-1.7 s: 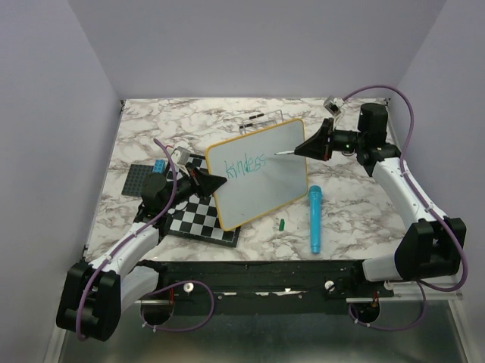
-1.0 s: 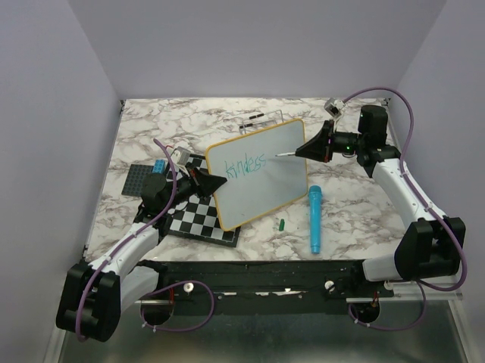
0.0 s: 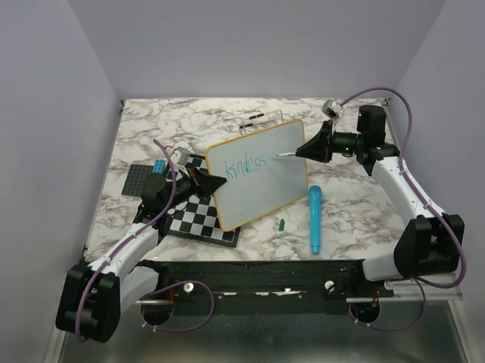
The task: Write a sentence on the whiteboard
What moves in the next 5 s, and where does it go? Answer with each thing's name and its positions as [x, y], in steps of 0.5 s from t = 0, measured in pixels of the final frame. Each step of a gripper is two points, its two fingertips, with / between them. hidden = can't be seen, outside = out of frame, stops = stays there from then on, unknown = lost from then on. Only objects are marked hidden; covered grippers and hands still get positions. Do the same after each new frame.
robot's right gripper: [297, 151]/[298, 151] [295, 149]/[295, 148] [294, 148]/[294, 147] [294, 148]/[294, 147] [293, 149]/[293, 148] [292, 150]/[292, 149] [288, 154]/[288, 153] [291, 156]/[291, 156] [290, 157]/[291, 157] [293, 150]/[294, 150] [293, 150]/[293, 149]

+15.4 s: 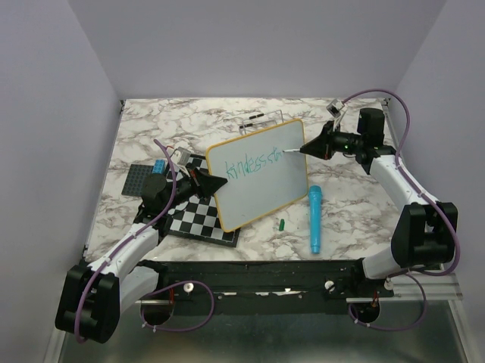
white marker pen: [301, 150] [301, 155] [301, 151] [302, 147] [303, 146] [307, 144] [305, 141] [305, 144] [306, 150] [309, 148] [310, 145]

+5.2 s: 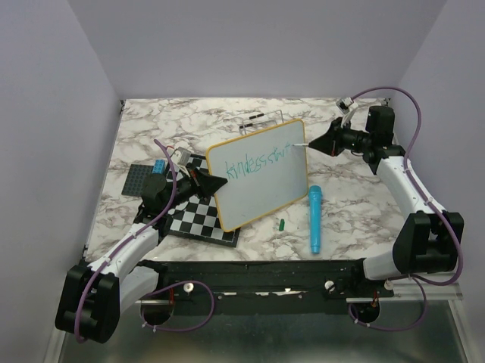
white marker pen: [310, 144] [308, 144] [307, 146] [307, 149] [306, 149] [306, 150] [305, 153] [304, 162] stops
robot's right gripper: [311, 143]/[312, 143] [310, 144]/[311, 144] [307, 145]/[307, 145] [307, 148]/[308, 147] [308, 150]/[308, 150] [305, 150]/[305, 150] [306, 153]/[306, 152] [305, 159]/[306, 158] stops

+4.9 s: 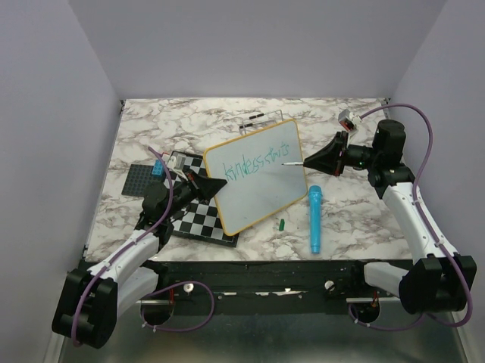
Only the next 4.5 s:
white marker pen: [303, 163] [303, 163] [303, 163] [303, 163] [297, 169] [286, 178] [279, 183] stops
robot's right gripper: [305, 161]/[305, 160] [305, 161]/[305, 160] [305, 161]/[305, 160] [304, 162]/[305, 161] [305, 161]/[305, 160] [294, 169]/[294, 168] [278, 182]/[279, 181] stops

